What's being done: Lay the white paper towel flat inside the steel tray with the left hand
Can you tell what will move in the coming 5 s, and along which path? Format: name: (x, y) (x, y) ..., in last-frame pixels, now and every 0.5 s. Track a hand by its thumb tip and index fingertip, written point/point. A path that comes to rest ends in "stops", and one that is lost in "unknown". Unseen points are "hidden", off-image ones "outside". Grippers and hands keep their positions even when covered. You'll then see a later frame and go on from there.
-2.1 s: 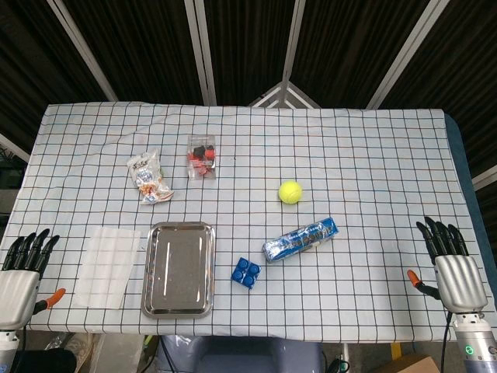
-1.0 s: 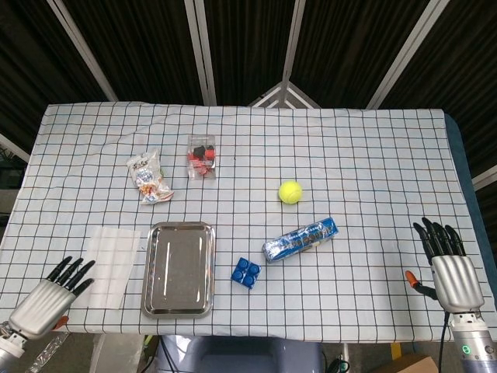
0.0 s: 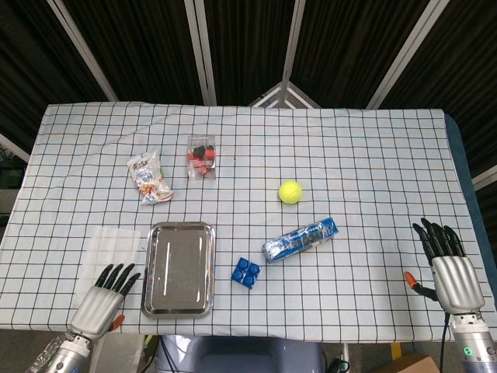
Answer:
white paper towel: (107, 267) (107, 267) (106, 267) (106, 267) (105, 265) (112, 260) (124, 247) (163, 251) (173, 259) (172, 269) (172, 271)
left robot hand: (123, 315)/(140, 274) (121, 312)/(136, 273) (116, 309)/(128, 274) (122, 308)/(133, 274) (117, 299)/(123, 283) (115, 294)/(117, 288) (110, 269)/(113, 265) (139, 265)/(142, 261) (148, 281)/(151, 277) (146, 300)/(151, 287) (145, 306)/(164, 263)

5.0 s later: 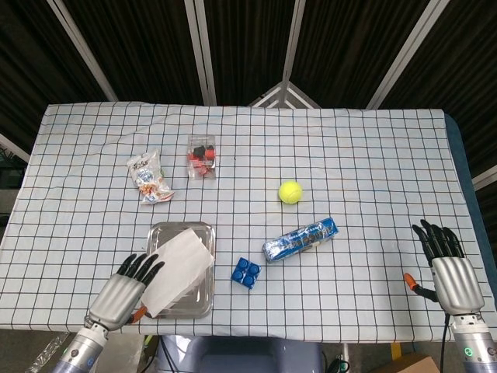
left robot hand: (145, 306)/(164, 263) (144, 290)/(166, 263) (149, 288)/(172, 268) (155, 294)/(181, 276) (158, 301)/(182, 279) (157, 307)/(177, 277) (160, 311)/(178, 273) (167, 306)/(184, 271) (171, 301)/(191, 268) (163, 297)/(184, 269) (160, 301)/(184, 279)

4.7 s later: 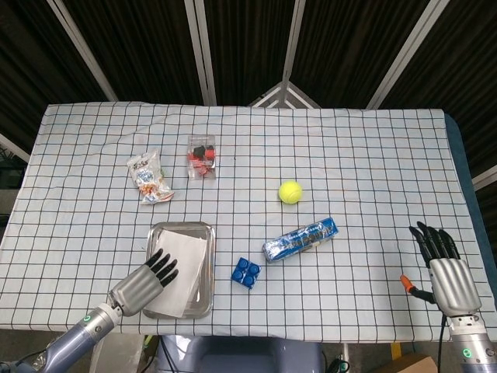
left robot hand: (156, 295)/(177, 271) (162, 305)/(189, 284) (158, 312)/(184, 290) (165, 313)/(189, 290) (169, 313)/(193, 289) (172, 315)/(196, 288) (170, 315)/(194, 288) (165, 315)/(188, 285) (175, 310)/(195, 281) (185, 306)/(203, 278) (185, 308)/(204, 278)

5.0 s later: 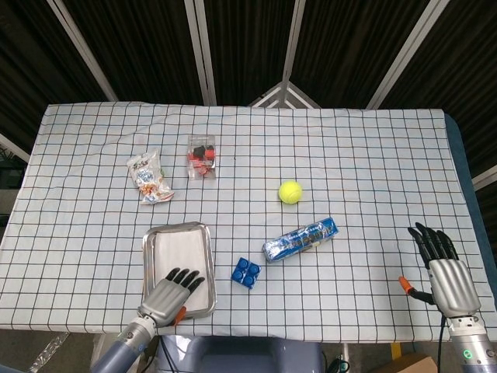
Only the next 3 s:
left robot hand: (185, 308)/(204, 278) (169, 304)/(189, 273) (154, 290)/(170, 259) (154, 289)/(169, 259) (154, 294)/(170, 263) (154, 291)/(170, 261) (156, 287)/(171, 258)

